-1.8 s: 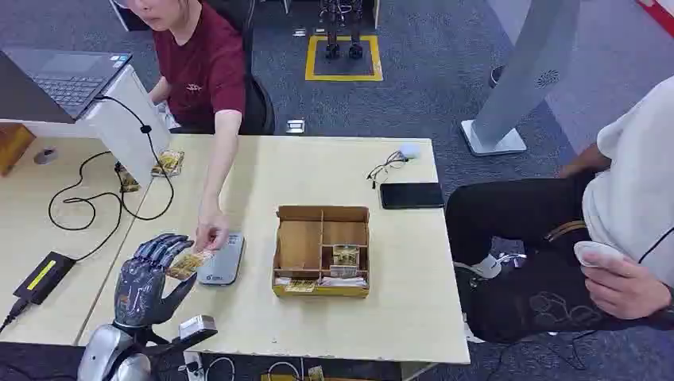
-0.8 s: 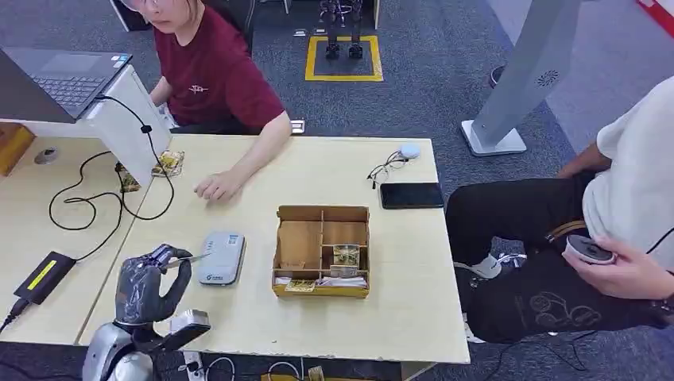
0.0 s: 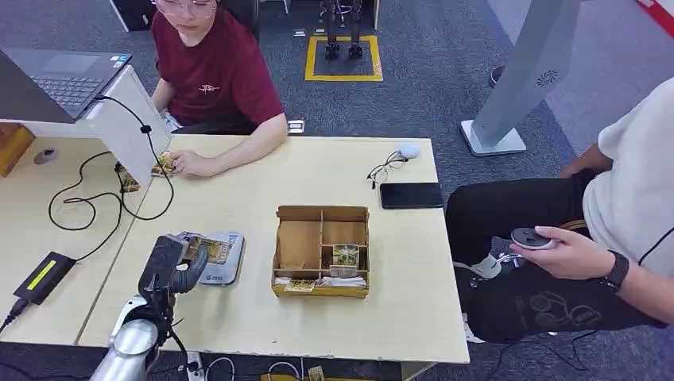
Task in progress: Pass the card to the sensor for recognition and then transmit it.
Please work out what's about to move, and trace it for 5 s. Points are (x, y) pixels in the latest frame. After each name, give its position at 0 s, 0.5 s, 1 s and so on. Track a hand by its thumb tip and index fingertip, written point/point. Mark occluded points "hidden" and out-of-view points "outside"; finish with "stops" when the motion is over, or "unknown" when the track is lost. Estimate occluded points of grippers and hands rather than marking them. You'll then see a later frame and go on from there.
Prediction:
yellow printed card: (206, 249) (217, 245) (222, 243) (221, 245) (224, 246) (229, 243) (196, 212) (148, 193) (160, 189) (173, 185) (184, 178)
robot hand: (203, 246)/(197, 237) (214, 240)/(209, 232) (221, 239)/(216, 230) (221, 245)/(216, 232) (224, 245)/(216, 232) (227, 239)/(218, 228) (191, 211)/(188, 200) (173, 198)/(175, 189) (173, 194)/(174, 185) (175, 191)/(168, 176) (177, 202)/(154, 156)
human hand on the left: (172, 155)/(168, 162) (173, 152)/(163, 161) (174, 150)/(160, 160) (174, 151)/(161, 160) (175, 151)/(162, 160) (176, 150)/(164, 159) (205, 165)/(202, 171) (216, 175)/(220, 183) (197, 182)/(202, 188) (184, 186)/(190, 191) (194, 176)/(198, 182)
human hand on the right: (536, 228)/(511, 246) (526, 230)/(503, 248) (516, 236)/(496, 254) (511, 244)/(492, 262) (534, 233)/(510, 248) (589, 206)/(553, 209) (530, 211)/(517, 223) (509, 213)/(502, 226) (506, 213)/(501, 227) (518, 209)/(508, 222) (596, 193)/(560, 193)

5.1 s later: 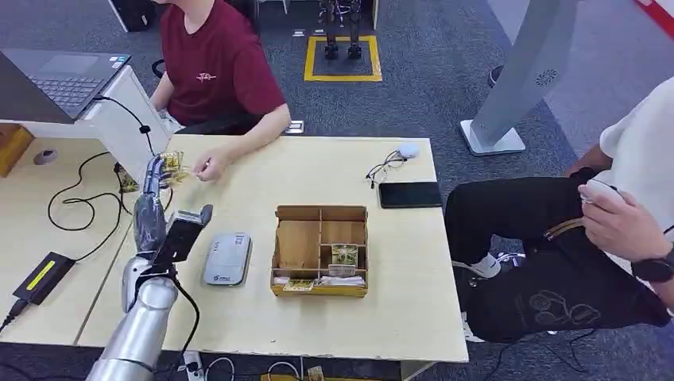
yellow printed card: (177, 174) (168, 162) (166, 166) stops
robot hand: (176, 211)/(160, 156) (263, 295)/(253, 234) (266, 340)/(275, 288) (271, 336)/(282, 286) (277, 328)/(287, 278) (283, 320)/(291, 270) (288, 316)/(294, 265) (292, 314)/(297, 262) (296, 313)/(300, 259) stops
human hand on the left: (194, 172)/(198, 177) (167, 161)/(170, 169) (163, 160)/(160, 173) (161, 164)/(153, 173) (160, 163)/(154, 172) (159, 162)/(155, 172) (184, 171)/(185, 180) (226, 188)/(232, 195) (268, 204)/(280, 210) (275, 211)/(290, 213) (275, 216)/(290, 213)
human hand on the right: (617, 190)/(580, 187) (628, 197)/(600, 195) (605, 204)/(578, 201) (577, 201)/(552, 200) (569, 198)/(543, 197) (561, 196)/(535, 194) (556, 194)/(530, 192) (552, 194)/(526, 191) (548, 194)/(523, 191) (548, 195)/(522, 193) (549, 197)/(521, 196)

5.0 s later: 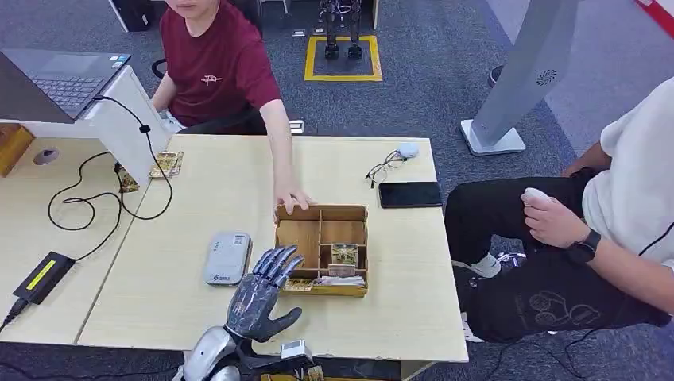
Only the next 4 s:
yellow printed card: (300, 285) (297, 285) (297, 284) (267, 237) (223, 180) (215, 176) (184, 169) (164, 166) (161, 166)
robot hand: (300, 310)/(301, 258) (292, 287)/(294, 279) (292, 286)/(299, 279) (261, 222)/(271, 216) (217, 170)/(224, 160) (210, 170)/(213, 156) (185, 186)/(167, 148) (171, 196)/(139, 143) outside
human hand on the left: (275, 216)/(290, 213) (275, 218)/(290, 213) (271, 223)/(283, 216) (253, 204)/(259, 209) (225, 186)/(233, 201) (213, 181)/(213, 199) (183, 169)/(180, 181) (161, 164)/(155, 172) (156, 166)/(146, 175)
human hand on the right: (549, 197)/(521, 196) (550, 198)/(522, 197) (600, 156)/(574, 153) (558, 158)/(528, 158) (536, 169)/(505, 169) (544, 191)/(518, 191) (579, 299)/(576, 307) (599, 363)/(611, 377) outside

